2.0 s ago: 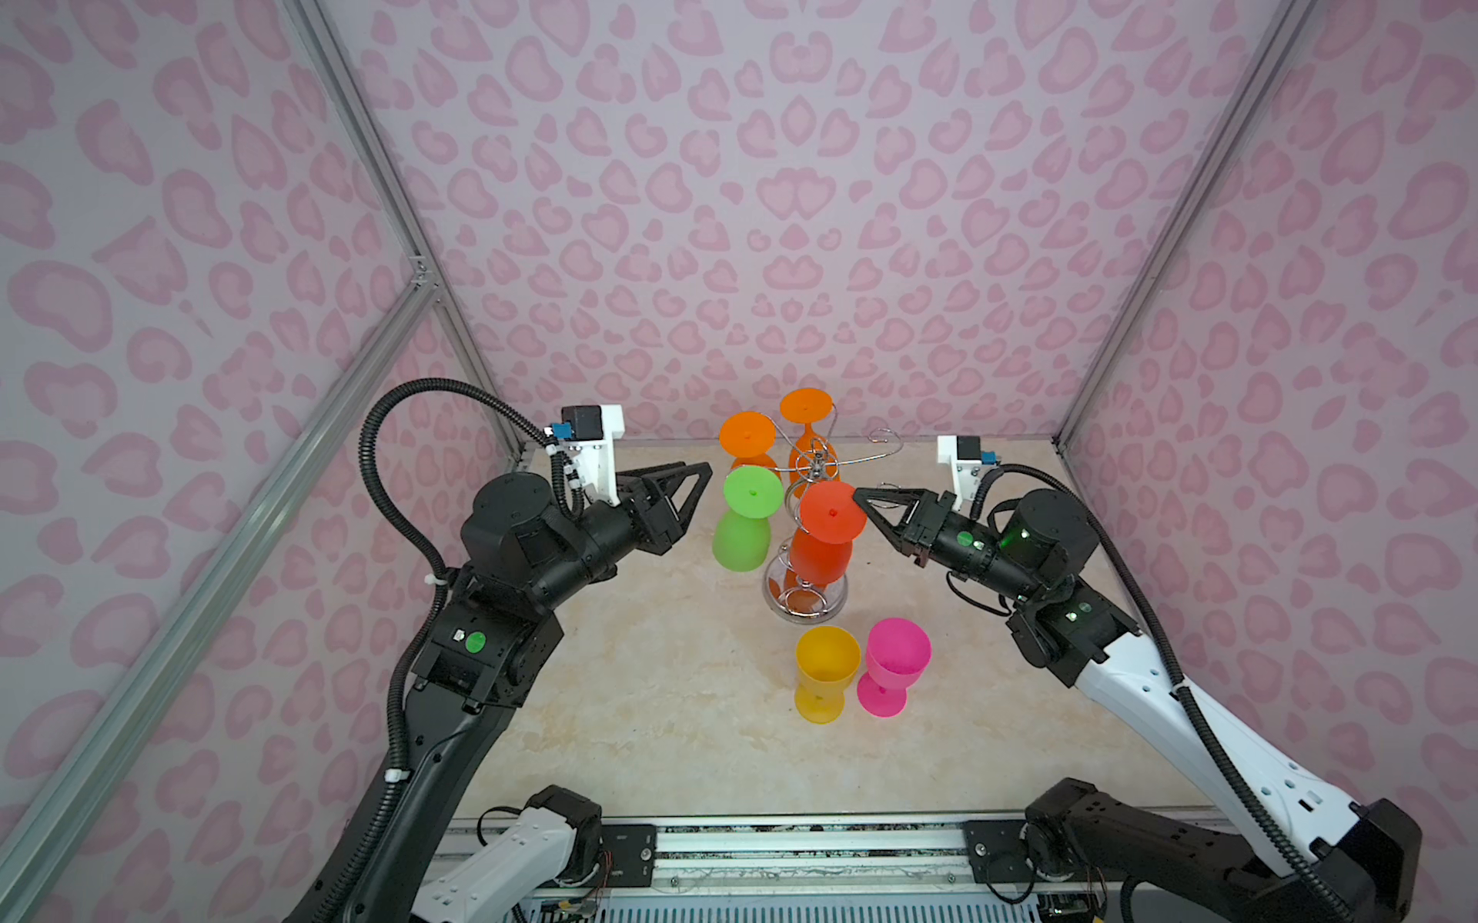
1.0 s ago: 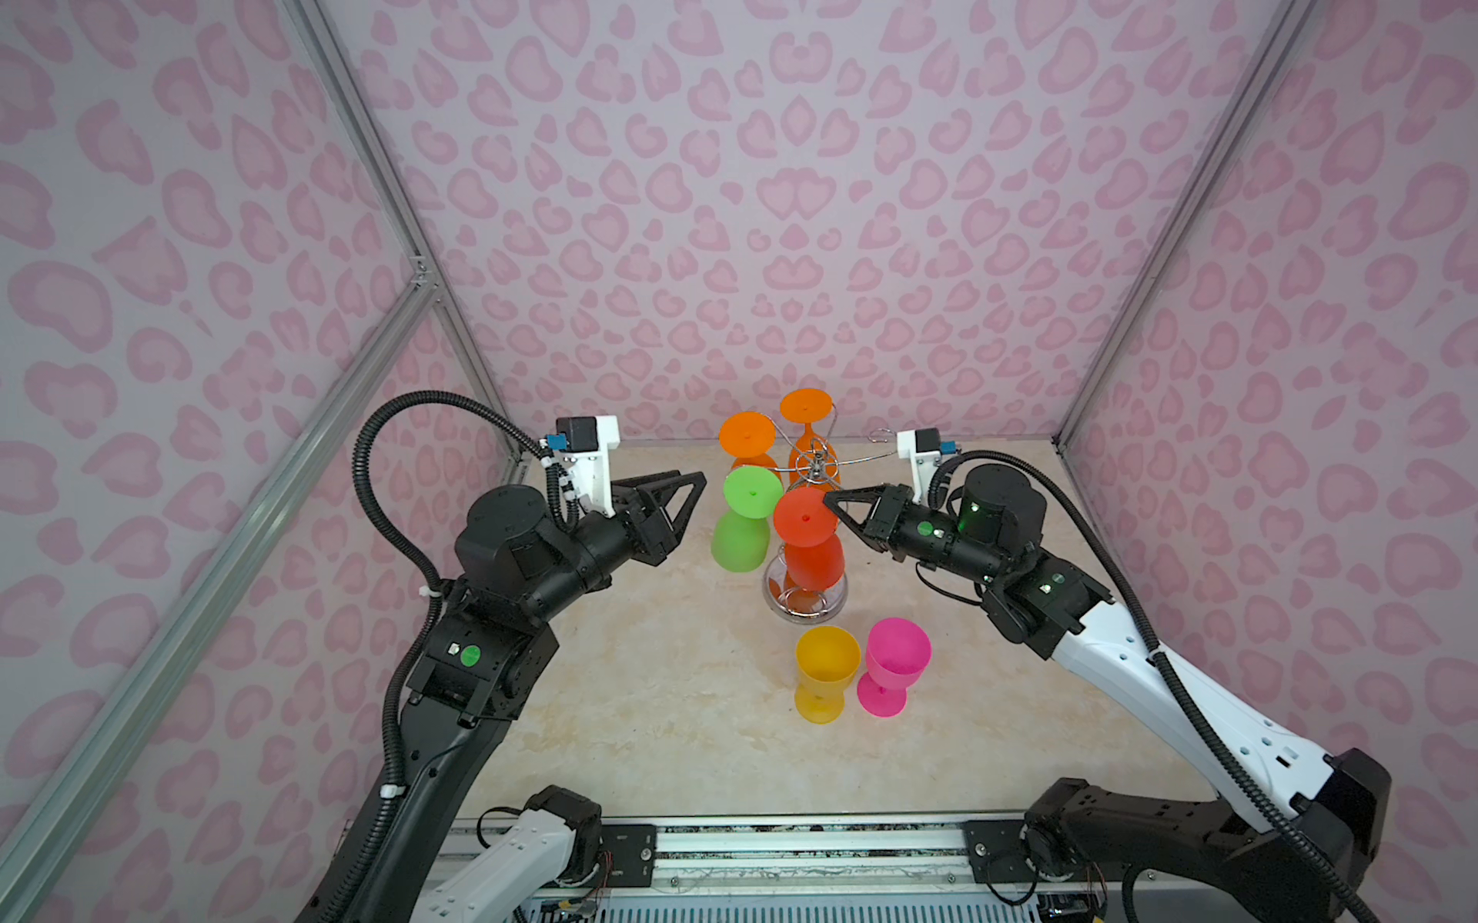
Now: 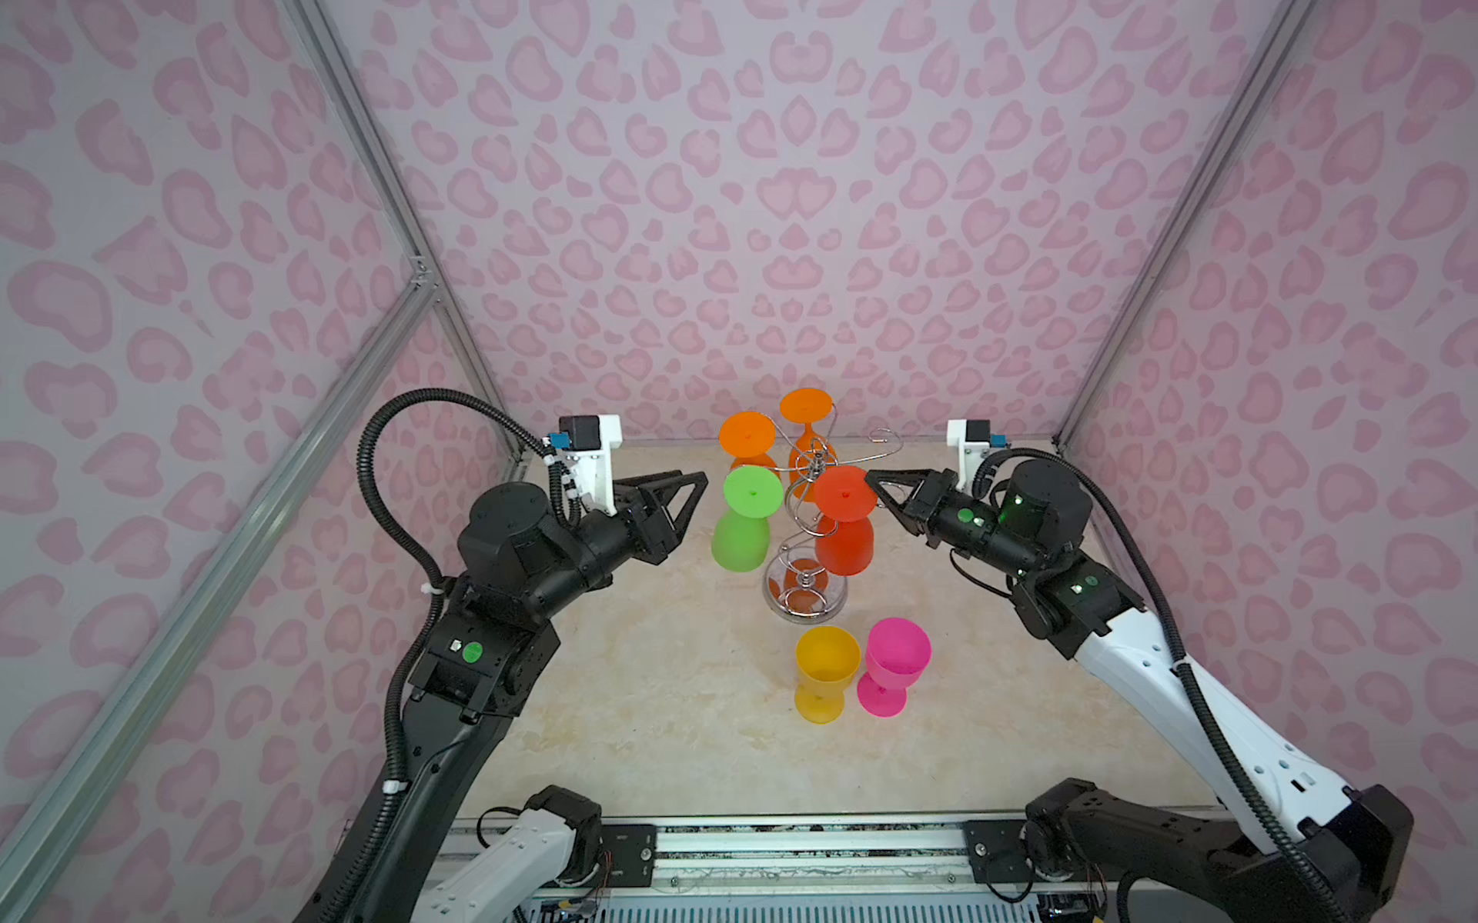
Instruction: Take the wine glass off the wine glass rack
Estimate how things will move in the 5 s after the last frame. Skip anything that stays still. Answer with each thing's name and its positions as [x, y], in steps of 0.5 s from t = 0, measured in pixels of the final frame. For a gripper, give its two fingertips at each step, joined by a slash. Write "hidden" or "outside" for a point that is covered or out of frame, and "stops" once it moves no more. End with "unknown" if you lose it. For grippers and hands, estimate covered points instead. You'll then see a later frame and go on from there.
red wine glass: [843, 519] [903, 518] [1003, 466] [945, 406] [878, 402] [841, 406] [830, 409] [814, 416] [788, 473] [731, 558] [697, 632]
robot's left gripper: [682, 474]/[704, 477] [684, 473]/[706, 476] [688, 465]/[717, 466] [760, 422]/[769, 429] [781, 415]/[776, 425] [782, 415]/[772, 425] [781, 419]/[773, 425] [772, 423]/[769, 424] [747, 473]/[745, 476] [715, 572]/[717, 575] [686, 646]/[688, 648]
robot's right gripper: [868, 475]/[868, 476] [939, 480]/[939, 481] [1061, 438]/[1061, 439] [1016, 391]/[1015, 391] [969, 387]/[968, 387] [934, 387]/[933, 387] [926, 385]/[925, 385] [920, 390]/[906, 392] [991, 397]/[975, 402] [1024, 451]/[1044, 462] [1010, 466]/[1031, 479]

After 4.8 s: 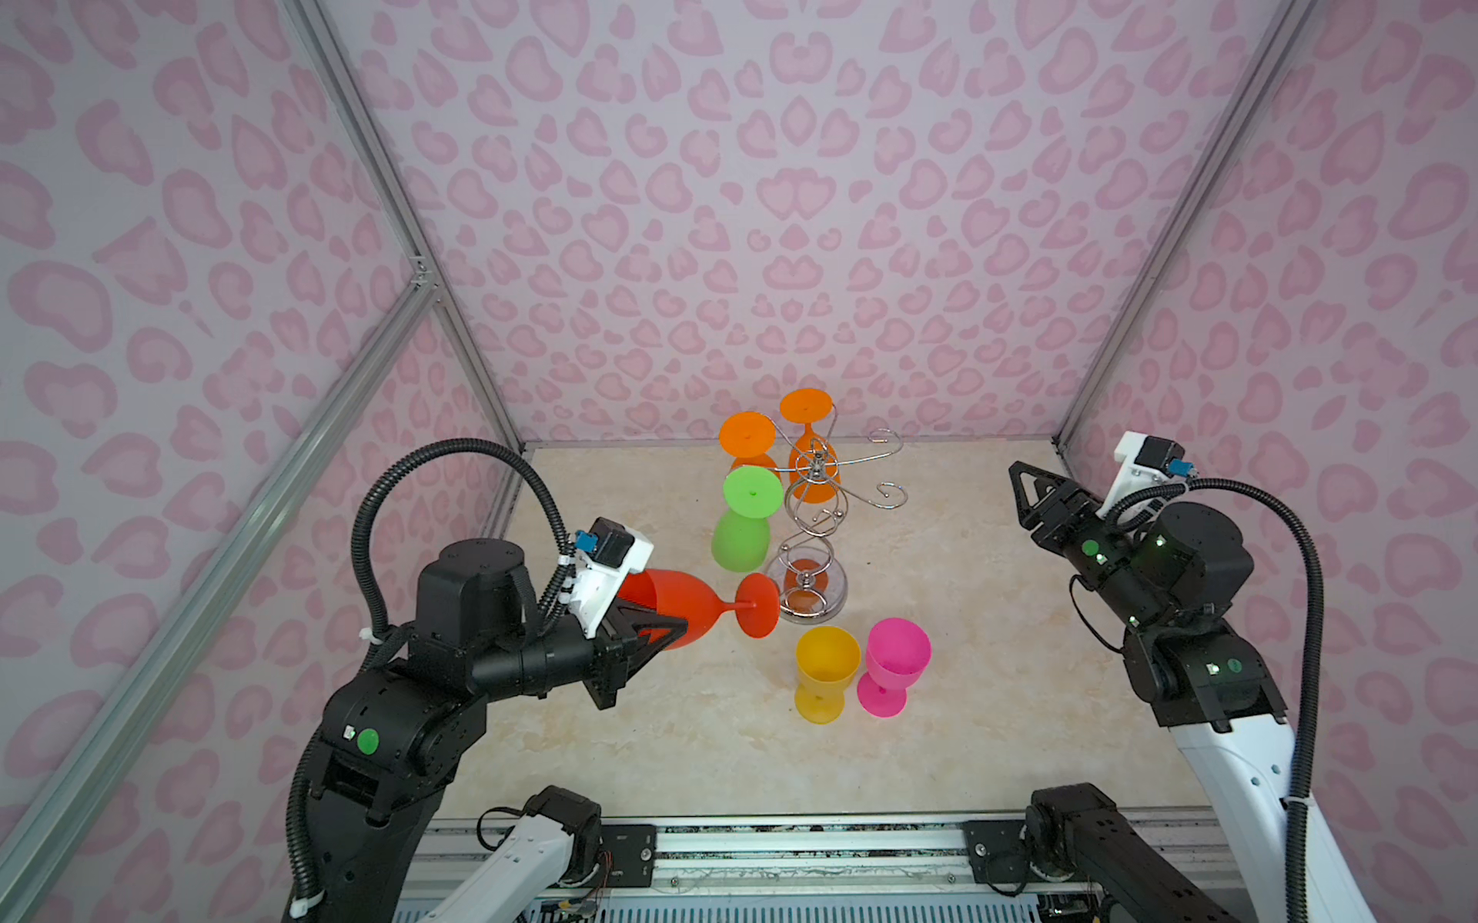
red wine glass: [688, 607] [711, 669] [732, 660] stops
robot's left gripper: [684, 621]/[687, 623] [708, 673]/[710, 675] [736, 665]/[738, 666] [750, 669]/[752, 671] [752, 668]/[764, 676] [762, 640]/[783, 657] [713, 550]/[737, 556] [723, 515]/[734, 504] [726, 504]/[736, 493] stops

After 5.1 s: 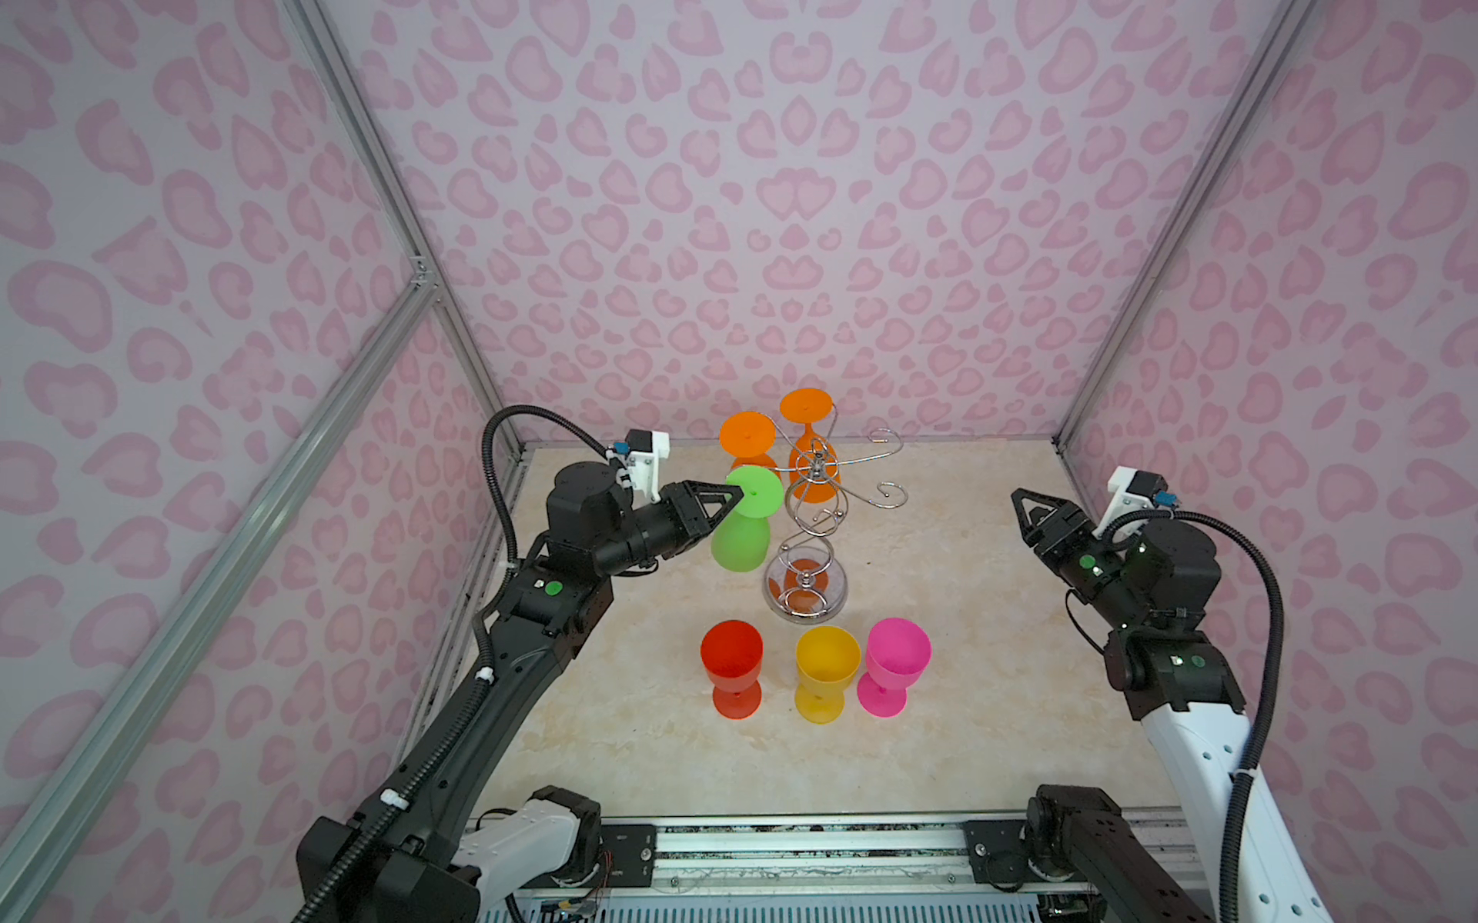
green wine glass: [746, 519] [744, 512] [746, 494] [742, 489] [737, 484] [732, 481] [736, 477] [757, 484] [758, 500] [737, 524] [732, 489]
robot's left gripper: [732, 499]/[741, 491] [736, 498]/[739, 496] [733, 489]/[734, 488] [727, 480]/[729, 479] [725, 479]/[726, 478] [717, 475]/[719, 474] [725, 472]/[727, 471] [748, 477]/[750, 476] [747, 494]/[749, 494] [712, 535]/[714, 535] [696, 497]/[697, 497]

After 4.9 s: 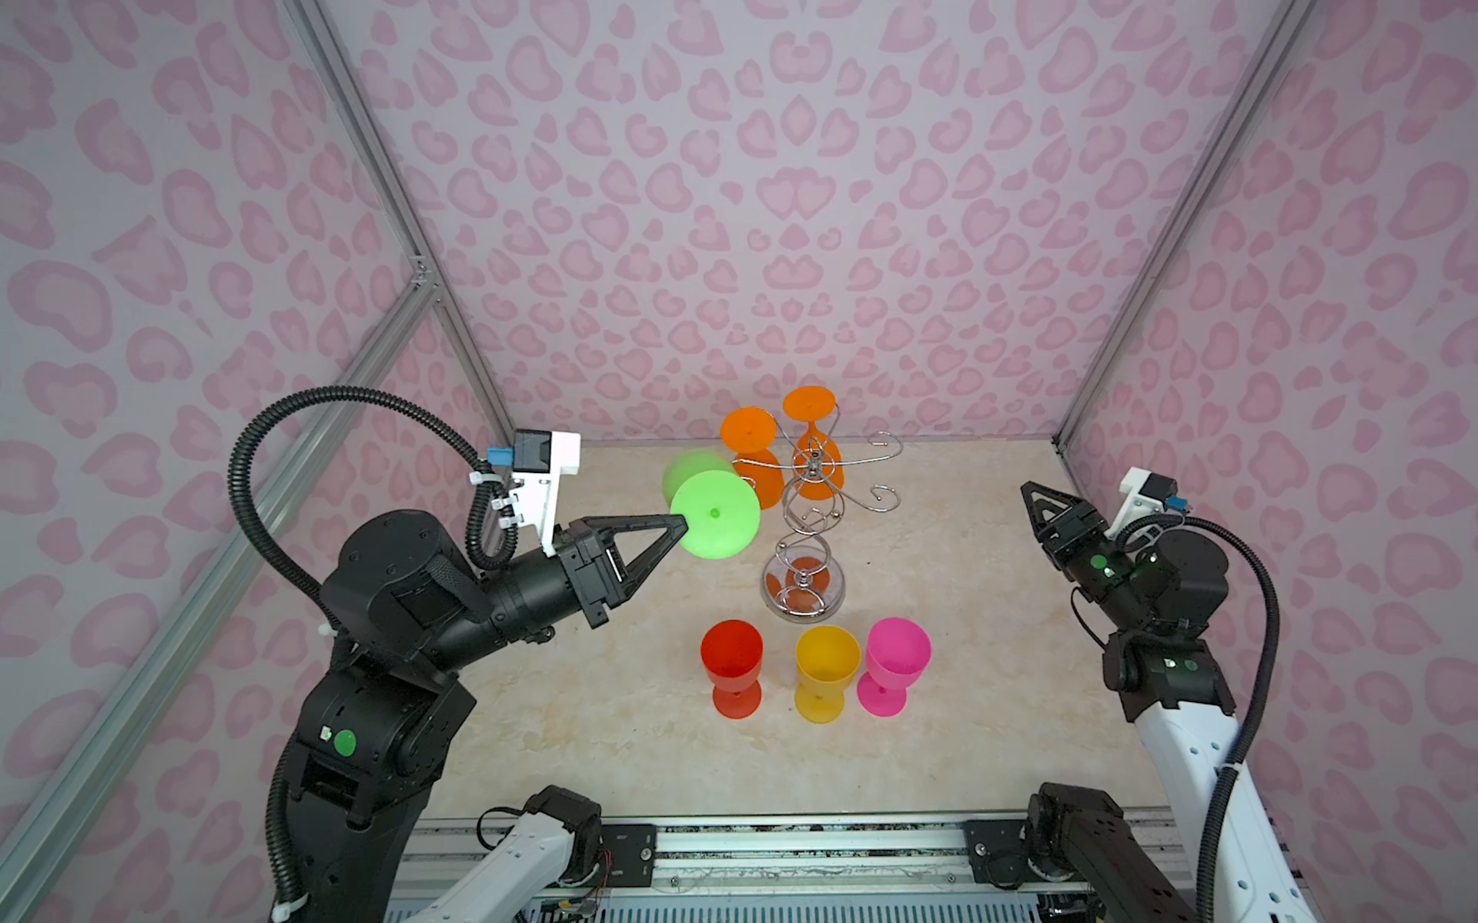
green wine glass: [711, 505] [815, 425] [855, 421] [882, 424] [893, 432] [913, 429] [993, 405] [1039, 441] [979, 579] [952, 591] [928, 600]
robot's left gripper: [684, 517]/[686, 518] [767, 434]/[766, 434] [799, 427]/[798, 426] [809, 427]/[807, 425] [817, 427]/[814, 425] [831, 434]/[812, 425] [832, 455]/[805, 445] [822, 470]/[811, 479] [782, 481]/[794, 496] stops
robot's right gripper: [1026, 485]/[1035, 500] [997, 452]/[994, 454] [973, 441]/[952, 438] [960, 447]/[936, 440] [946, 448]/[933, 443] [950, 448]/[949, 447] [1032, 415]/[1031, 414] [1074, 437]/[1075, 438] [978, 564]/[979, 564] [929, 596]/[929, 596] [908, 593]/[909, 593]

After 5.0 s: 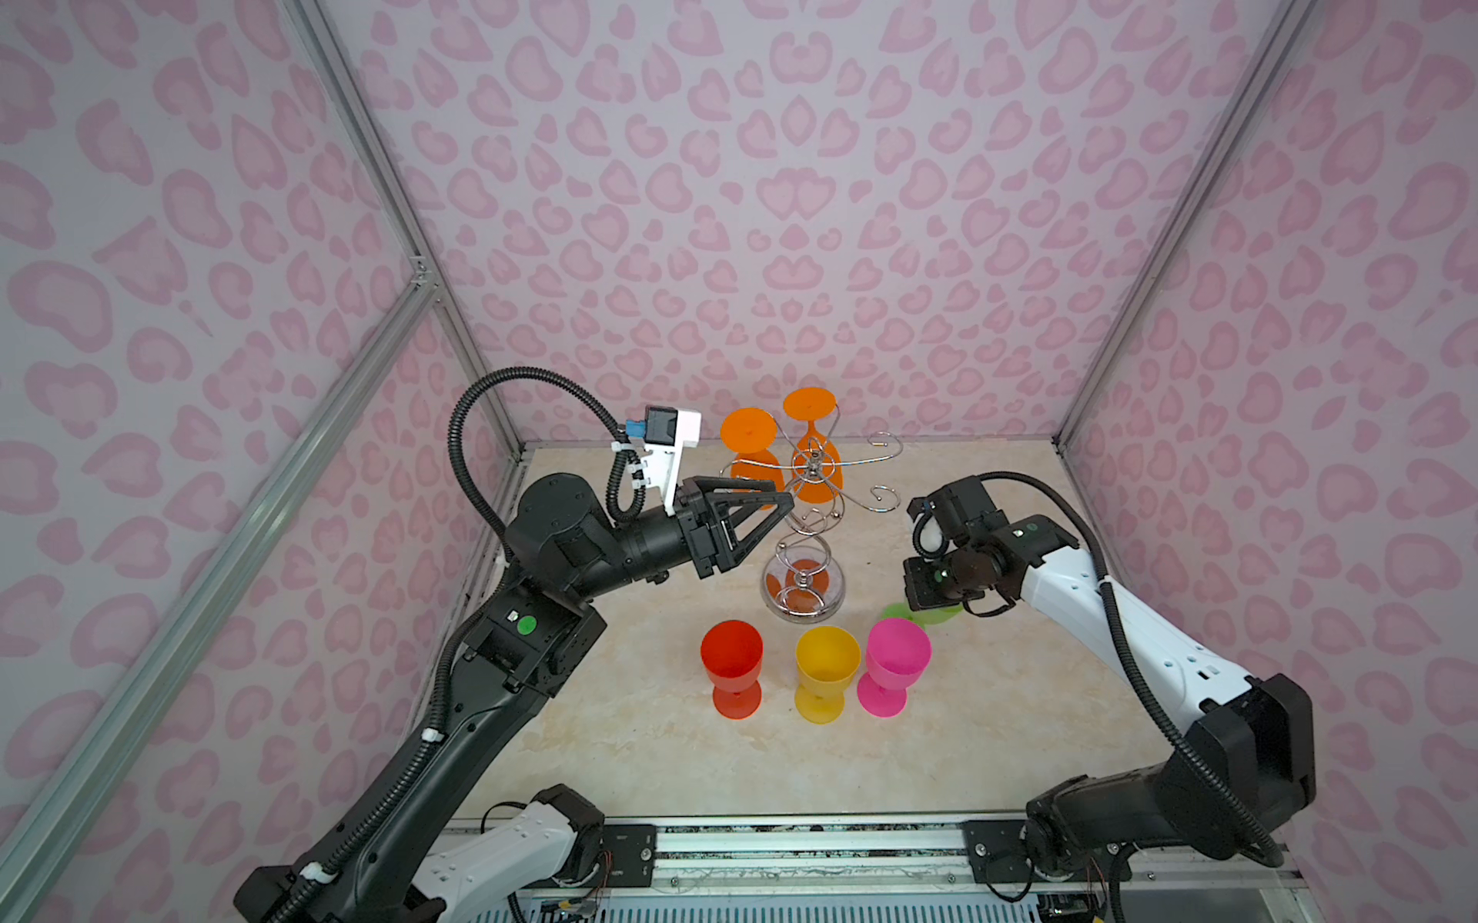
orange wine glass: [753, 457] [753, 457] [753, 457] [753, 457] [753, 457] [753, 457] [753, 457] [750, 450] [746, 442] [742, 433] [747, 424]
robot's left gripper: [774, 486]/[790, 499] [767, 492]/[784, 506] [743, 482]/[761, 491] [682, 439]/[700, 429] [690, 427]/[704, 413] [688, 431]/[702, 417] [716, 434]/[727, 421] [729, 435]/[736, 426] [733, 431]/[734, 429] [720, 421]/[721, 420] [722, 407]/[723, 406]
robot's right gripper: [908, 593]/[909, 593] [898, 585]/[913, 583] [905, 575]/[925, 572] [953, 547]/[973, 548] [1011, 536]/[1032, 541] stops

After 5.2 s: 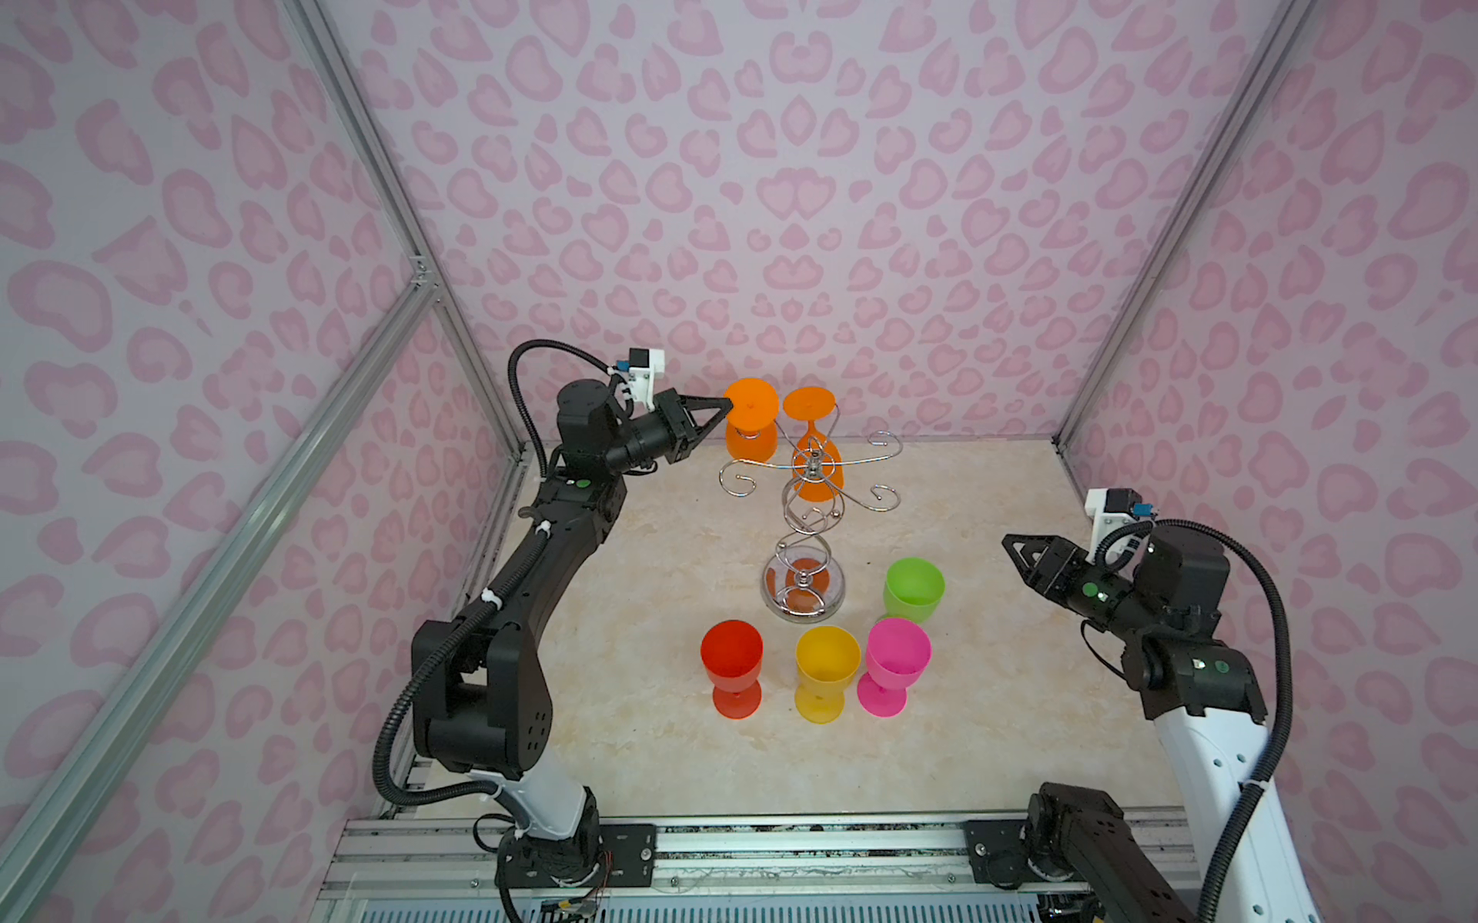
orange wine glass: [751, 420] [762, 428] [759, 444] [757, 445] [760, 422] [764, 399] [849, 404] [898, 421] [926, 432] [966, 423] [1078, 388]
robot's left gripper: [730, 404]/[731, 403] [743, 413]/[744, 412] [743, 424]/[743, 423] [717, 443]/[718, 442] [618, 437]/[619, 436] [676, 401]/[676, 402] [790, 402]/[788, 402] [818, 415]/[816, 415] [839, 415]/[837, 414] [860, 427]/[828, 412] [869, 458]/[842, 453]
robot's right gripper: [1006, 539]/[1021, 548] [1005, 541]/[1021, 550] [1005, 542]/[1020, 551] [1005, 542]/[1019, 552] [1005, 537]/[1020, 546] [1008, 492]/[1014, 496] [979, 458]/[975, 452] [991, 455]/[981, 442] [983, 456]/[979, 450] [1000, 446]/[1000, 446] [1091, 413]/[1092, 413]

